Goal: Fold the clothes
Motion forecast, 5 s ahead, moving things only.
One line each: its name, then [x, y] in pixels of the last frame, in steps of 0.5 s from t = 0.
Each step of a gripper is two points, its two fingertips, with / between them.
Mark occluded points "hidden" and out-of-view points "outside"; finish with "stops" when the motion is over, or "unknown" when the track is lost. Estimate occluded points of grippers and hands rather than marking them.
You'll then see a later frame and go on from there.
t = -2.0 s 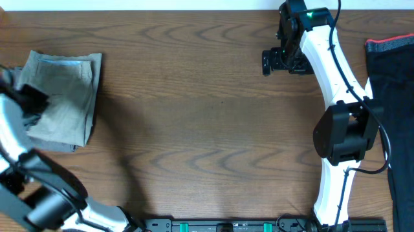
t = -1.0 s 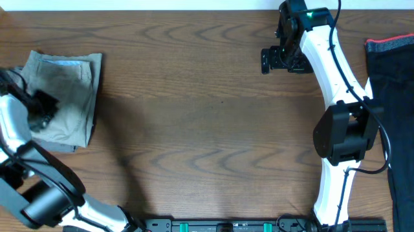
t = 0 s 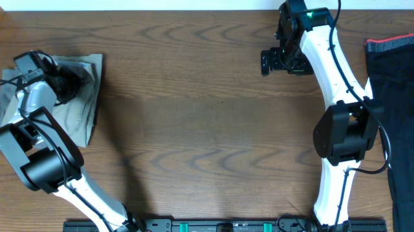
robot's left gripper: [80, 83]/[83, 78] [47, 51]/[63, 32] [57, 75]/[82, 59] [72, 88]/[103, 80] stops
robot's right gripper: [265, 74]/[295, 74] [265, 71]/[295, 73] [285, 58]/[323, 61] [293, 85]/[339, 84] [308, 91]/[355, 93] [297, 96]/[343, 98] [289, 100]/[333, 101] [295, 93]/[338, 97] [310, 117]/[346, 125] [302, 132]/[336, 133] [302, 128]/[336, 126]

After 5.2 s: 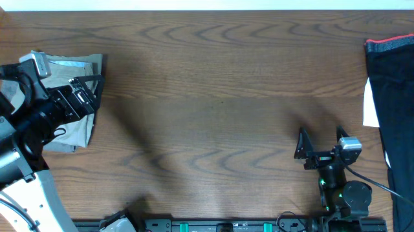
robot's left gripper: [73, 87]/[103, 78] [73, 87]/[103, 78] [73, 87]/[103, 78] [73, 87]/[103, 78] [73, 87]/[103, 78] [73, 87]/[103, 78] [78, 90]/[107, 80] [111, 102]/[145, 101] [117, 126]/[149, 127] [120, 132]/[150, 130] [112, 132]/[144, 128]

